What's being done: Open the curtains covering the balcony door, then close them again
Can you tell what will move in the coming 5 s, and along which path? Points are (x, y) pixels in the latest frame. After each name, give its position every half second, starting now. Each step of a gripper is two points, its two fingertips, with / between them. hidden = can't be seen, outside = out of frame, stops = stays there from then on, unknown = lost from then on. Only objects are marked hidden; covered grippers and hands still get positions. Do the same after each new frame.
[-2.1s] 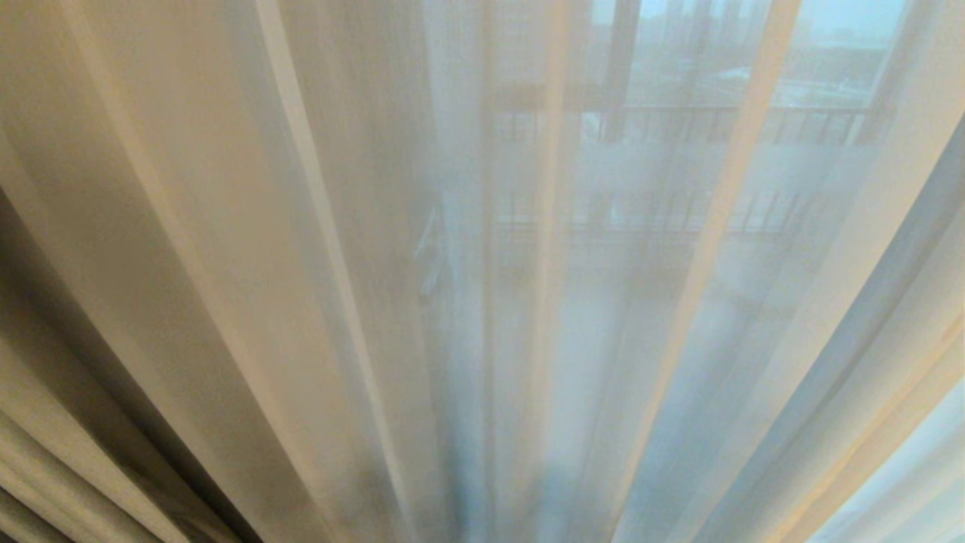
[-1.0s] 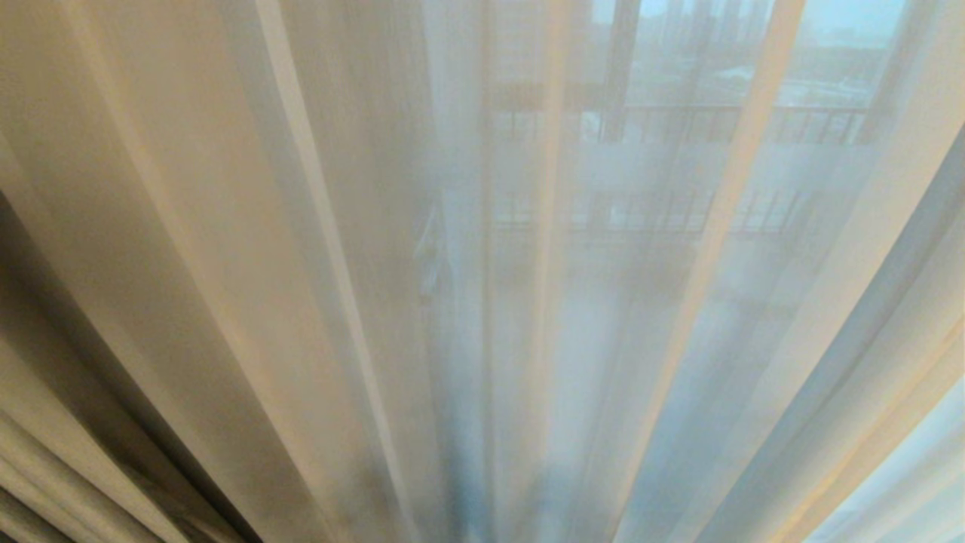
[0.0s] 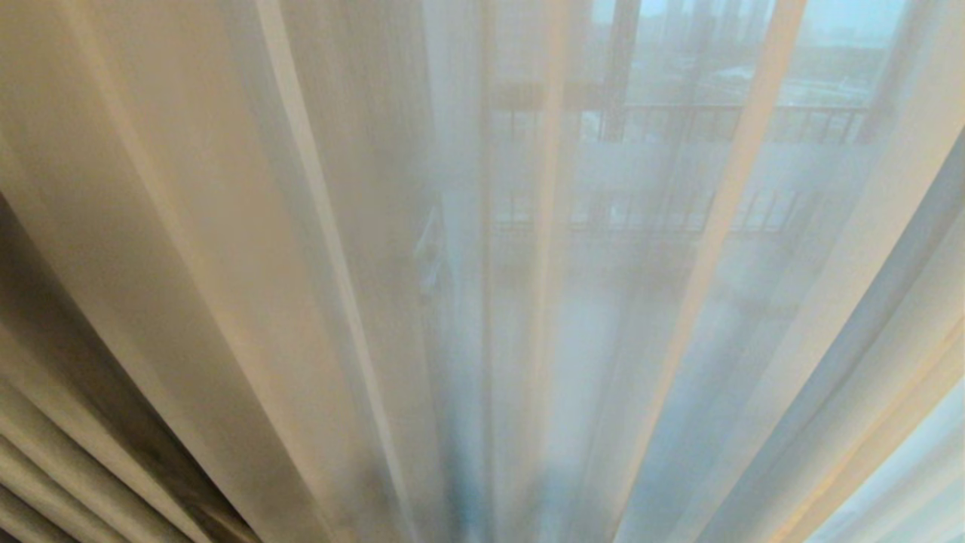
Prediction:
beige blackout curtain: (81, 428) (81, 429) (80, 430) (87, 425) (96, 410) (114, 375) (133, 341) (158, 316) (177, 300) (196, 291) (211, 284)
robot's left gripper: outside outside outside outside outside outside outside outside outside (313, 20)/(319, 16) (365, 54)/(371, 51)

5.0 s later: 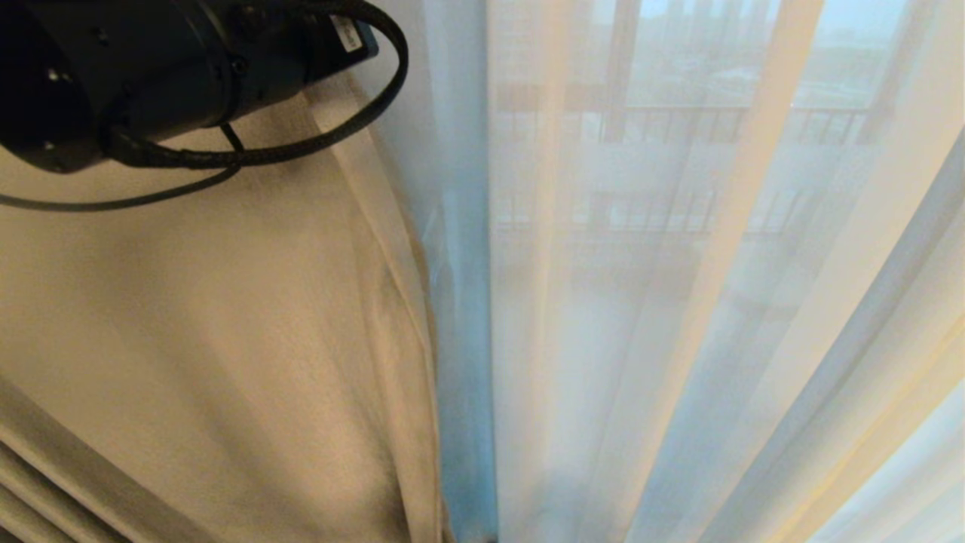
beige blackout curtain: (211, 284) (202, 286) (194, 289) (181, 294) (168, 299) (170, 297) (193, 287) (236, 274) (306, 262) (369, 259) (410, 260)
robot's left gripper: (365, 54)/(371, 51) (374, 64)/(380, 62) (337, 52)/(343, 50) (273, 62)/(279, 59) (227, 64)/(233, 61) (194, 78)/(246, 57) (151, 125)/(244, 93) (107, 226)/(219, 203) (54, 329)/(169, 313) (19, 415)/(51, 411) outside

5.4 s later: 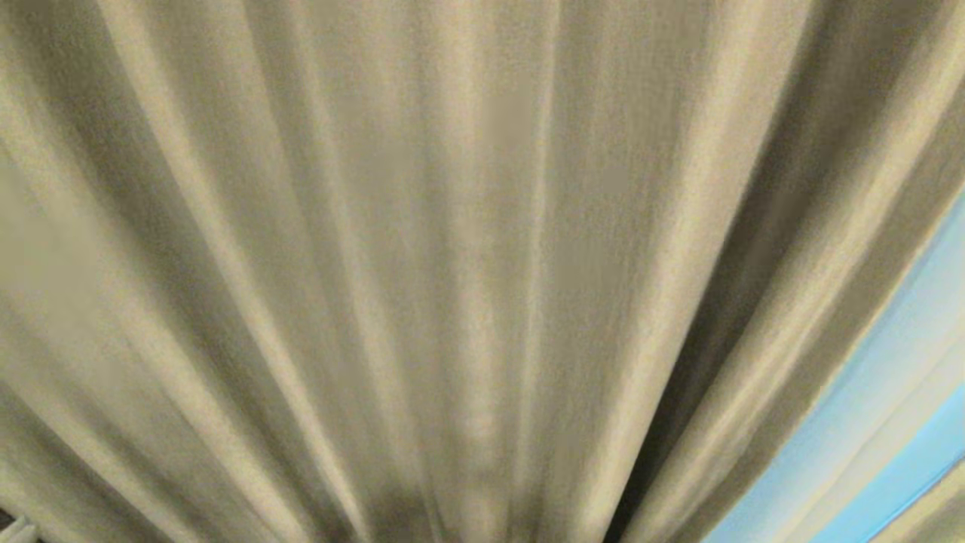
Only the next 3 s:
beige blackout curtain: (445, 262) (462, 267) (480, 271) (495, 271) stops
robot's left gripper: (11, 536)/(14, 536) (7, 519)/(11, 519) outside outside stops

